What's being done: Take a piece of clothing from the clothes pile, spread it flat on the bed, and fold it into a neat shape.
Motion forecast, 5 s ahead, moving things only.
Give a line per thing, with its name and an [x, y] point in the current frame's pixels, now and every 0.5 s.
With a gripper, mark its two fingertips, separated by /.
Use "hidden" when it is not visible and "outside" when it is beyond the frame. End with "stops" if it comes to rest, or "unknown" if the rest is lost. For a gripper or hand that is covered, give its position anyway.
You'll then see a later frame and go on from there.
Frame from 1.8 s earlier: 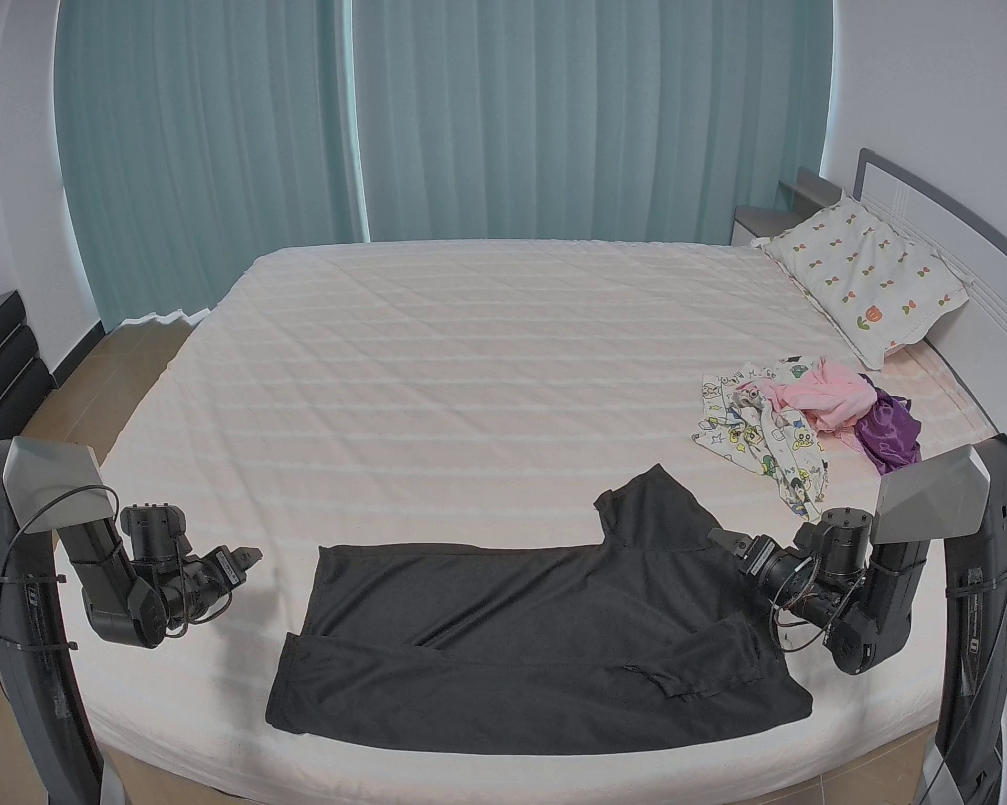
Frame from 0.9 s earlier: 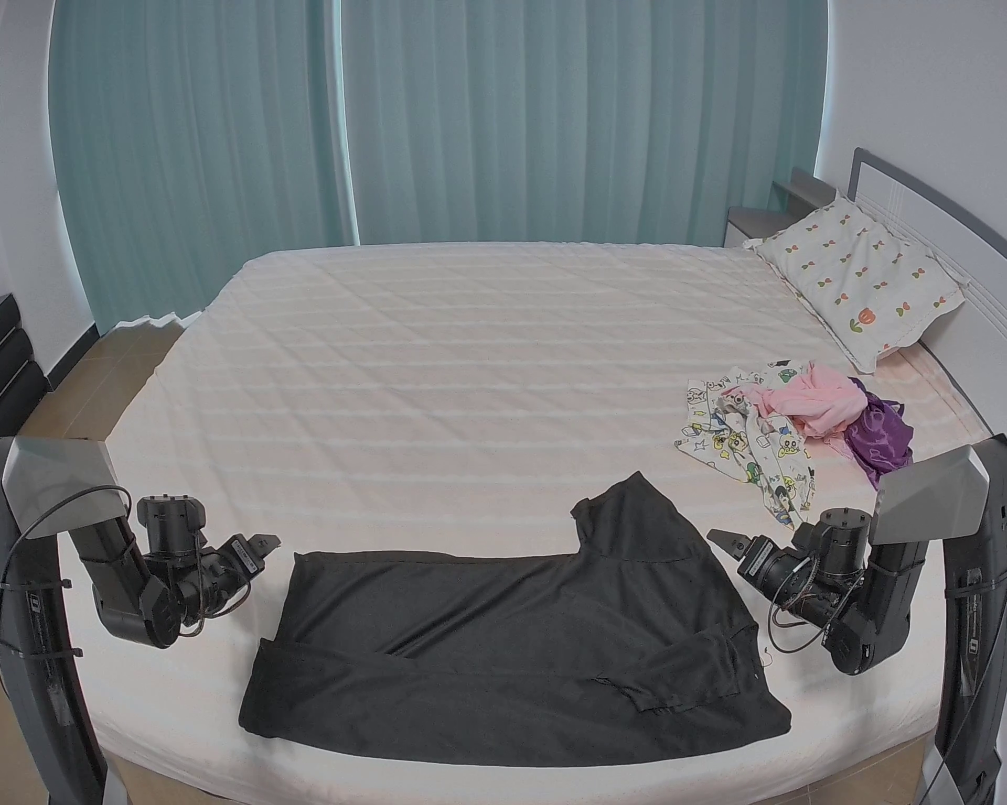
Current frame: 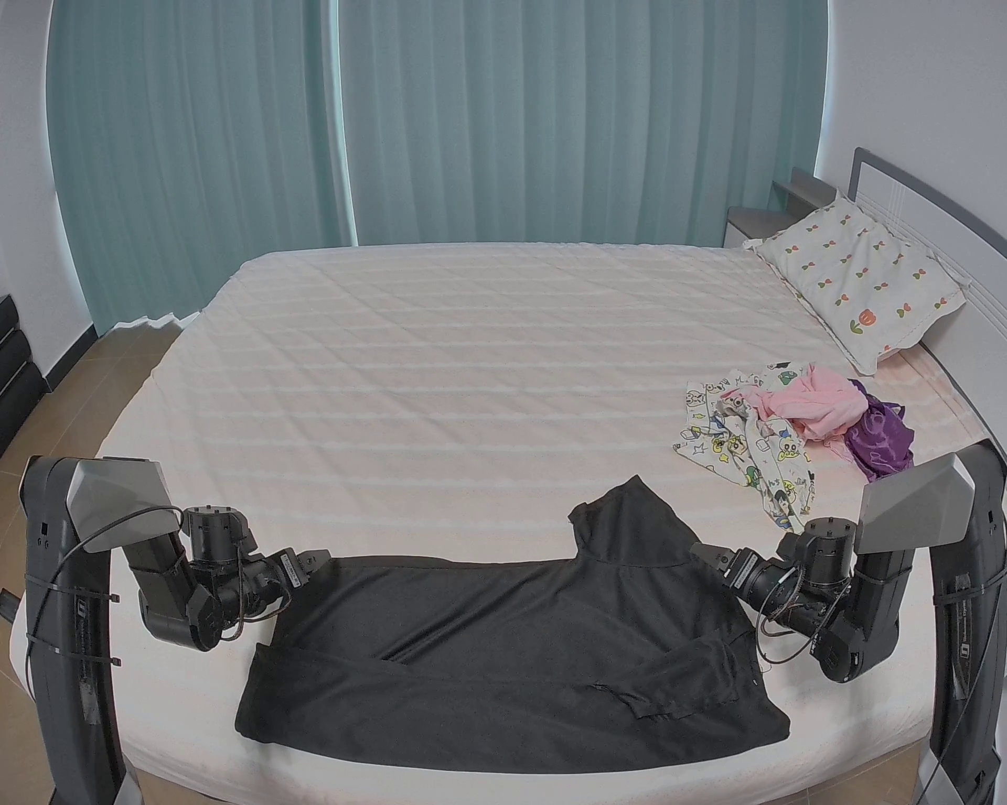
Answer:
black T-shirt: [522, 649] [522, 649] [522, 649] [522, 649] [522, 649] [522, 648] [521, 646] [518, 661] [516, 676] [516, 687] [516, 687]
robot's left gripper: [279, 576]/[328, 554] [291, 564]/[338, 544] [303, 553]/[309, 551] [298, 555]/[302, 553] [299, 555]/[302, 554] [287, 549]/[291, 548] [277, 543]/[281, 542] [270, 541]/[273, 540] [260, 598]/[264, 598] [262, 658]/[268, 658] [227, 658]/[283, 656]
robot's right gripper: [696, 546]/[733, 574] [695, 545]/[732, 573] [688, 537]/[727, 563] [662, 521]/[707, 535] [669, 522]/[687, 527] [694, 509]/[696, 510] [703, 500]/[706, 501] [721, 527]/[723, 528] [735, 580]/[737, 580] [736, 647]/[738, 647] [719, 636]/[763, 637]

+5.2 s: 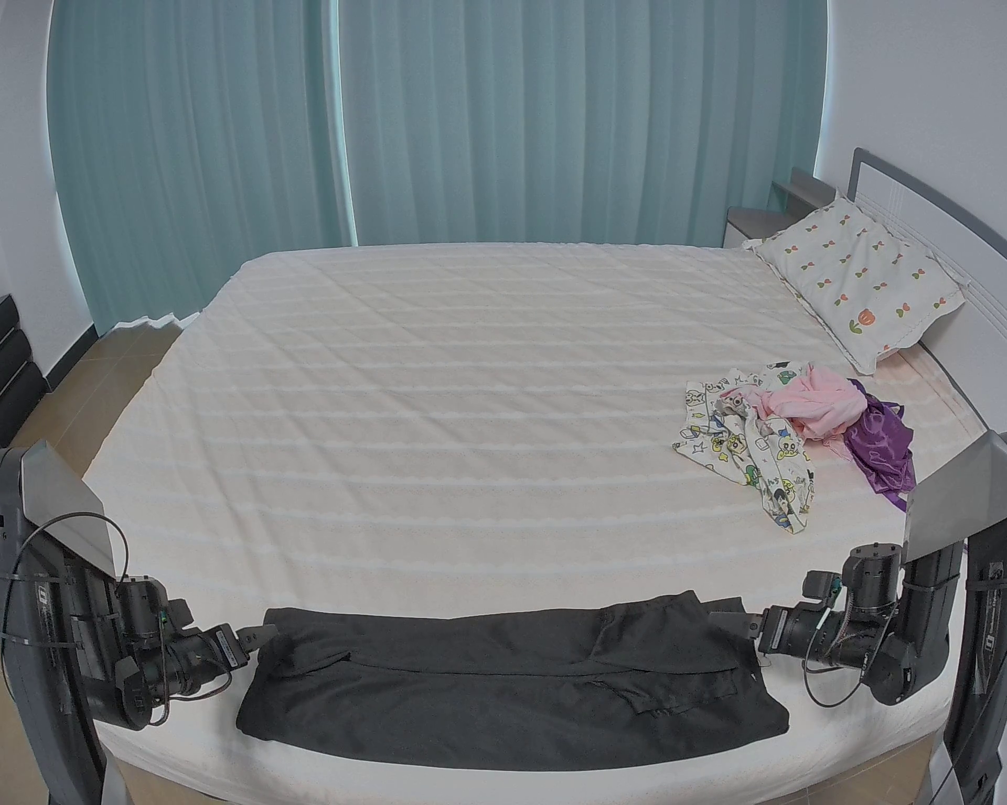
robot's left gripper: [226, 650]/[273, 631] [225, 639]/[267, 613] [224, 641]/[267, 616] [225, 647]/[269, 623] [219, 621]/[264, 595] [244, 603]/[289, 576] [268, 615]/[305, 597] [275, 598]/[278, 597] [270, 588]/[272, 587] [251, 600]/[292, 569] [250, 602]/[291, 572]
robot's right gripper: [713, 615]/[756, 620] [673, 611]/[717, 618] [706, 633]/[709, 633] [720, 652]/[723, 652] [702, 649]/[750, 653] [710, 643]/[756, 653] [710, 643]/[755, 653] [707, 650]/[753, 659] [706, 659]/[753, 668] [710, 644]/[755, 656] [703, 631]/[736, 645]

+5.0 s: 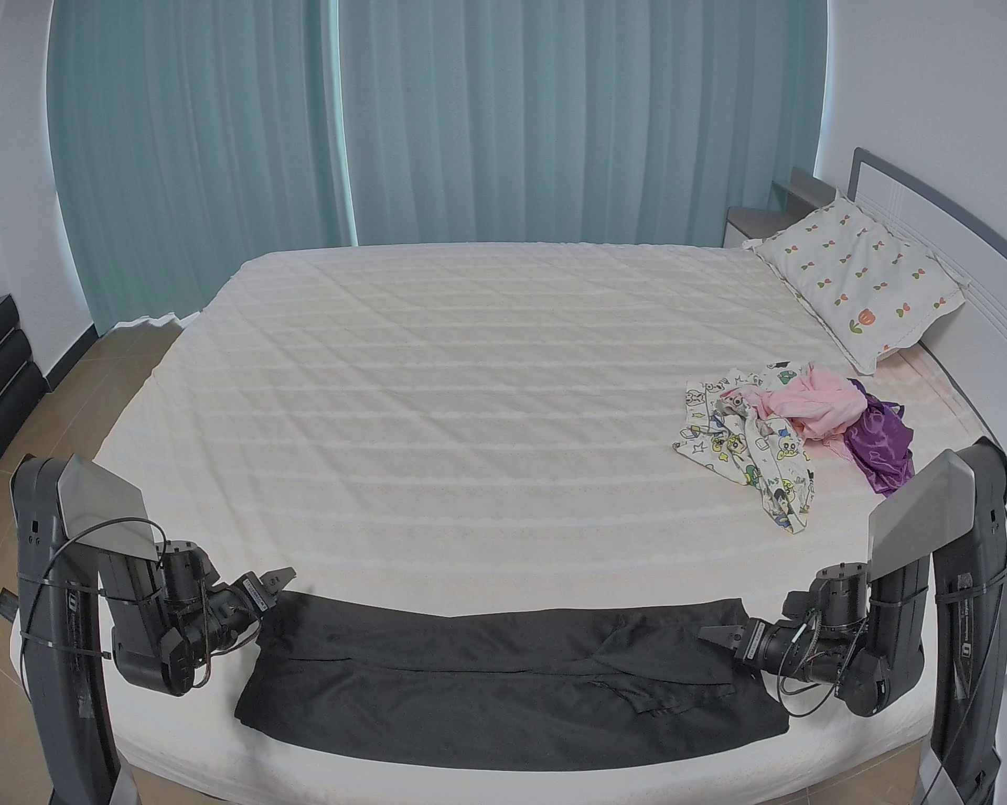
black T-shirt: [511, 687] [511, 687] [511, 687] [511, 687] [511, 687] [511, 687] [511, 687] [488, 682] [459, 677] [463, 677] [481, 683]
robot's left gripper: [250, 602]/[291, 572] [247, 605]/[287, 574] [247, 609]/[290, 581] [250, 631]/[304, 626] [259, 638]/[314, 640] [273, 645]/[318, 650] [287, 646]/[293, 647] [251, 626]/[257, 626] [207, 607]/[212, 607] [241, 596]/[246, 594] [326, 618]/[333, 617]
robot's right gripper: [703, 631]/[736, 645] [735, 638]/[737, 639] [719, 631]/[762, 650] stops

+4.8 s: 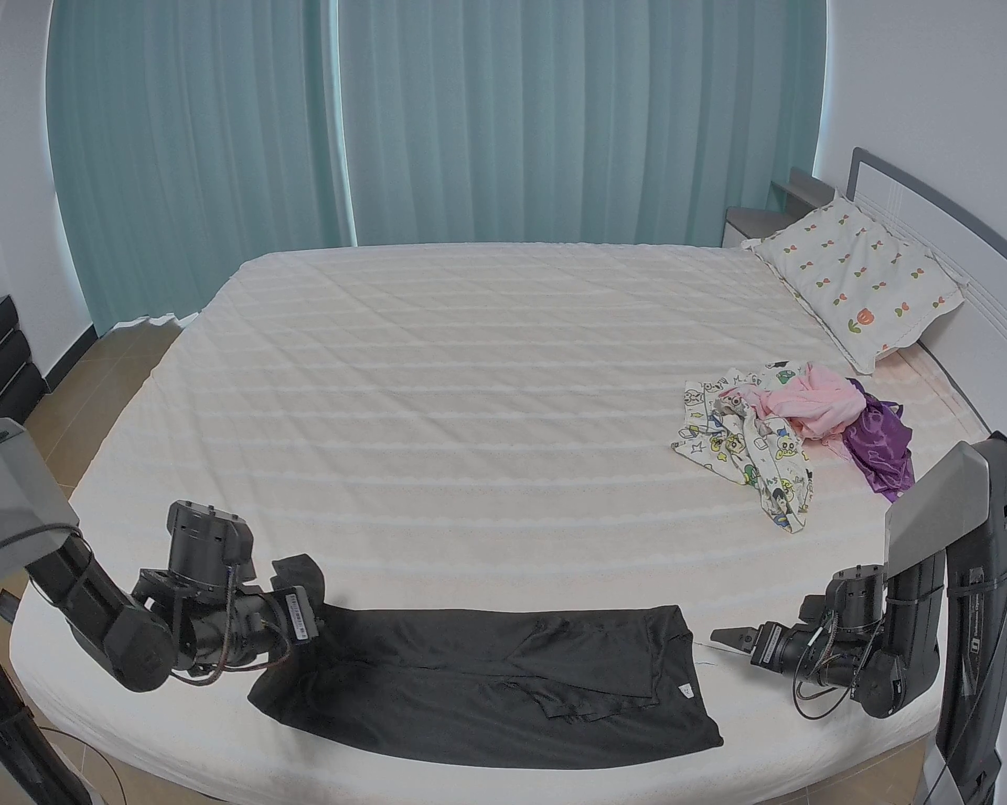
black T-shirt: [483, 681] [477, 686] [427, 689] [379, 692] [368, 695] [372, 686] [387, 672] [412, 660] [436, 648] [512, 649] [584, 648]
robot's left gripper: [301, 614]/[307, 613] [353, 629]/[361, 627] [397, 640]/[405, 639] [430, 654]/[438, 653] [424, 659]/[479, 648] [412, 663]/[487, 635] [382, 687]/[447, 647] [364, 677]/[416, 624] [350, 670]/[395, 614] [342, 665]/[385, 608] [342, 667]/[385, 611]
robot's right gripper: [716, 634]/[759, 652] [716, 634]/[759, 652] [714, 635]/[757, 653] [713, 635]/[757, 653] [711, 638]/[755, 654] [709, 640]/[753, 656] [706, 642]/[751, 658] [697, 642]/[743, 657] [683, 617]/[733, 633] [651, 610]/[710, 622] [630, 620]/[696, 623]

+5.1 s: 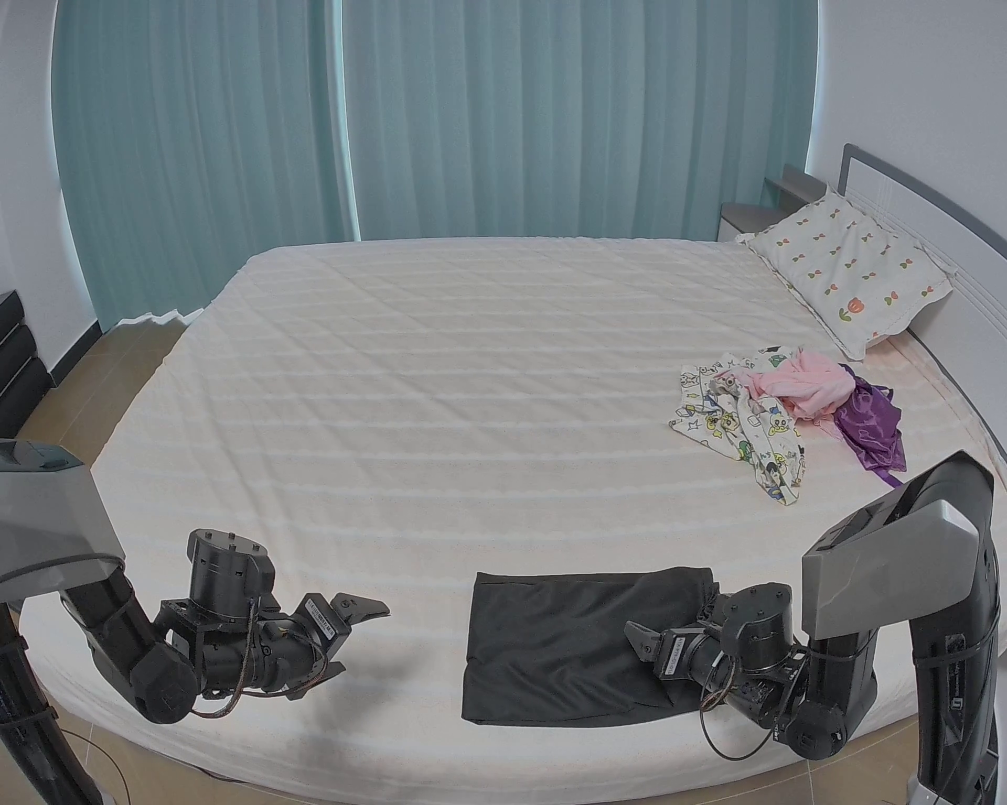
robot's right gripper: [632, 622]/[699, 623] [683, 641]/[687, 640] [732, 670]/[735, 670] [759, 688]/[767, 686] [754, 659]/[811, 649] [731, 574]/[777, 589] [663, 557]/[707, 579] [679, 557]/[721, 581] [691, 576]/[701, 582] [716, 564]/[718, 566] [728, 557]/[730, 559]

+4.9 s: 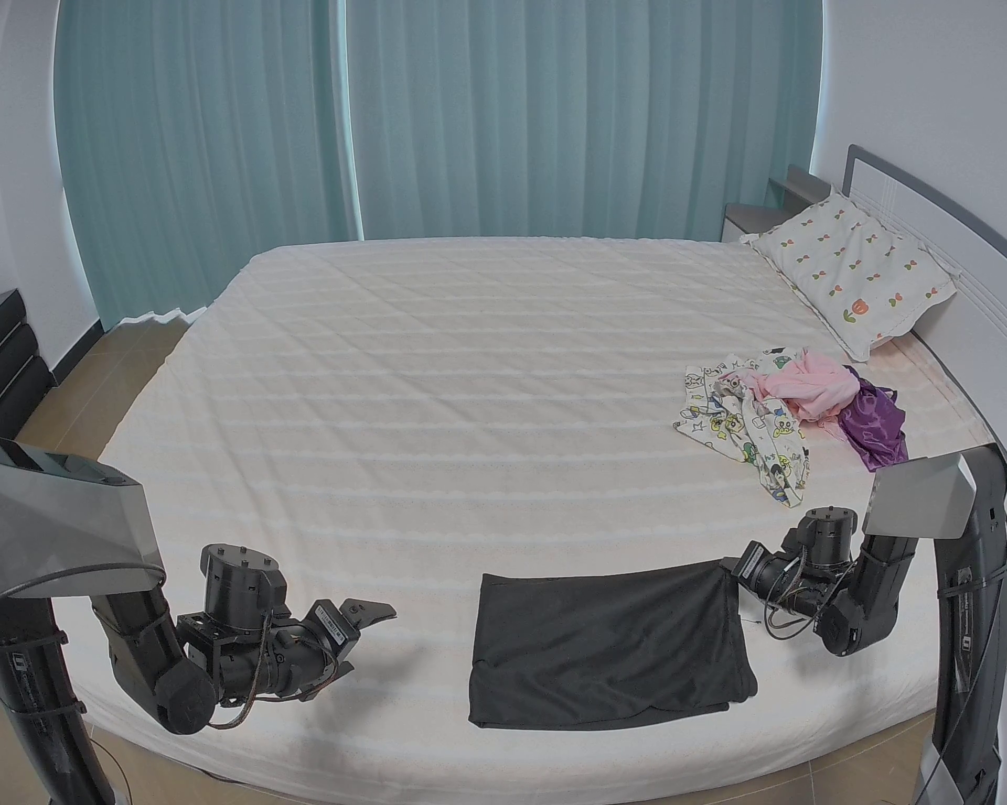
black T-shirt: [609, 648] [610, 649] [607, 635] [603, 612] [607, 612] [610, 613] [612, 613] [601, 613] [567, 618] [549, 632] [549, 650]
robot's left gripper: [350, 665]/[391, 612] [351, 665]/[392, 612] [349, 666]/[392, 614] [349, 667]/[392, 616] [349, 667]/[392, 616] [349, 667]/[392, 616] [349, 665]/[392, 614] [349, 664]/[393, 613] [347, 662]/[391, 612] [347, 662]/[392, 613] [366, 648]/[427, 626]
robot's right gripper: [726, 560]/[728, 561] [715, 550]/[743, 575] [707, 581]/[747, 611] [704, 629]/[747, 649] [735, 656]/[737, 657] [732, 662]/[751, 668] [739, 596]/[772, 630] [746, 579]/[772, 618] stops

